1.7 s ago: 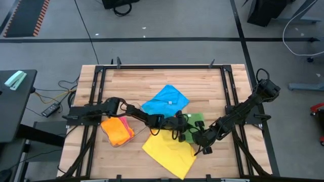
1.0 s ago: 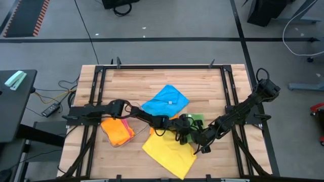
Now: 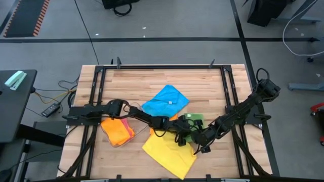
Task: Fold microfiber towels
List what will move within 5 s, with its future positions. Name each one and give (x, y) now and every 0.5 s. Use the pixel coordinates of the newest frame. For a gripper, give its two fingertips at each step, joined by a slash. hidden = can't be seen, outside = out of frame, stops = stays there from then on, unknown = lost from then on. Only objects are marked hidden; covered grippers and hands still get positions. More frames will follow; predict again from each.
green microfiber towel: (192, 128) (192, 128) (191, 128) (191, 128) (190, 129) (190, 128) (189, 128) (188, 127) (188, 125) (188, 124) (188, 123)
robot's left gripper: (192, 133)/(192, 133) (191, 132)/(191, 132) (188, 129)/(188, 129) (187, 131)/(187, 131) (186, 130)/(186, 130) (183, 131)/(183, 131) stops
robot's right gripper: (193, 140)/(193, 139) (193, 140)/(193, 138) (194, 140)/(193, 138) (194, 140)/(193, 139) (195, 141)/(194, 139) (196, 140)/(196, 139) (194, 135)/(194, 134) (194, 127)/(194, 126) (193, 123)/(192, 121) (193, 122)/(193, 119) (189, 116)/(188, 111)

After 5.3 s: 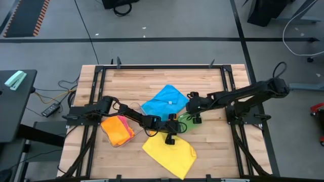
robot's left gripper: (181, 130)/(181, 131) (181, 130)/(181, 131) (181, 130)/(181, 131) (181, 128)/(181, 129) (182, 126)/(181, 132) (184, 124)/(181, 130) (183, 122)/(177, 128) (184, 120)/(179, 126) (184, 121)/(179, 125) (183, 120)/(182, 121) (180, 121)/(180, 121)
robot's right gripper: (186, 113)/(186, 107) (188, 123)/(188, 117) (189, 117)/(188, 113) (189, 118)/(189, 114) (188, 118)/(188, 114) (188, 118)/(188, 114) (188, 118)/(188, 114) (188, 118)/(188, 114) (188, 118)/(188, 114) (188, 118)/(188, 115) (190, 116)/(190, 112)

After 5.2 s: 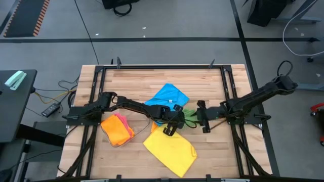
green microfiber towel: (189, 118) (188, 117) (187, 117) (186, 117) (185, 116) (186, 116) (186, 117) (185, 116) (184, 116) (179, 115) (167, 110)
robot's left gripper: (180, 121)/(180, 122) (179, 121)/(179, 122) (180, 122)/(180, 122) (180, 120)/(180, 123) (181, 115)/(180, 125) (186, 112)/(188, 123) (186, 110)/(188, 122) (185, 113)/(185, 122) (184, 119)/(184, 119) (179, 119)/(179, 119) (163, 110)/(163, 111)
robot's right gripper: (191, 121)/(191, 116) (188, 126)/(187, 118) (185, 123)/(185, 115) (185, 120)/(185, 117) (187, 117)/(187, 117) (189, 117)/(189, 116) (188, 117)/(188, 116) (188, 117)/(188, 116) (188, 118)/(188, 116) (188, 122)/(188, 116) (191, 122)/(191, 116)

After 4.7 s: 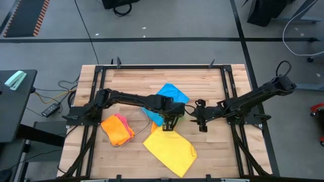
green microfiber towel: (177, 114) (160, 108) (144, 102) (128, 99) (124, 100) (124, 106) (127, 113) (130, 117) (132, 119) (135, 121) (137, 123)
robot's left gripper: (173, 117)/(173, 118) (156, 103)/(156, 104) (136, 94)/(136, 95) (122, 96)/(122, 96) (119, 89)/(119, 90) (123, 104)/(123, 106) (128, 110)/(128, 111) (131, 115)/(131, 116) (135, 119)/(136, 120) (137, 123)/(138, 124) (139, 126)/(140, 130)

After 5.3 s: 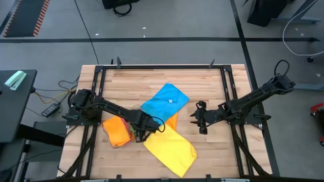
robot's left gripper: (139, 125)/(140, 131) (136, 124)/(138, 133) (140, 124)/(141, 130) (139, 122)/(140, 127) (146, 114)/(146, 119) (172, 110)/(172, 115) (175, 99)/(176, 104) (176, 99)/(177, 102) (175, 100)/(175, 100) (182, 109)/(182, 109) (187, 114)/(187, 114)
robot's right gripper: (190, 122)/(190, 116) (190, 122)/(190, 116) (190, 122)/(190, 116) (190, 122)/(190, 116) (190, 122)/(190, 116) (190, 122)/(190, 116) (192, 120)/(192, 114) (192, 120)/(192, 114) (192, 120)/(192, 114) (191, 117)/(191, 111) (188, 115)/(189, 109)

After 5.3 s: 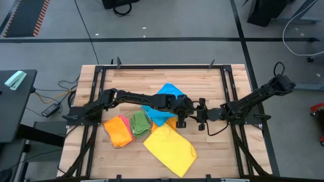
robot's left gripper: (189, 114)/(189, 114) (191, 115)/(191, 116) (172, 118)/(171, 124) (163, 116)/(162, 122) (164, 122)/(161, 127) (160, 120)/(158, 123) (159, 118)/(157, 121) (159, 118)/(157, 122) (158, 119)/(156, 122) (158, 120)/(158, 120) (167, 126)/(167, 126)
robot's right gripper: (188, 115)/(188, 110) (188, 114)/(188, 114) (191, 117)/(191, 117) (196, 116)/(196, 116) stops

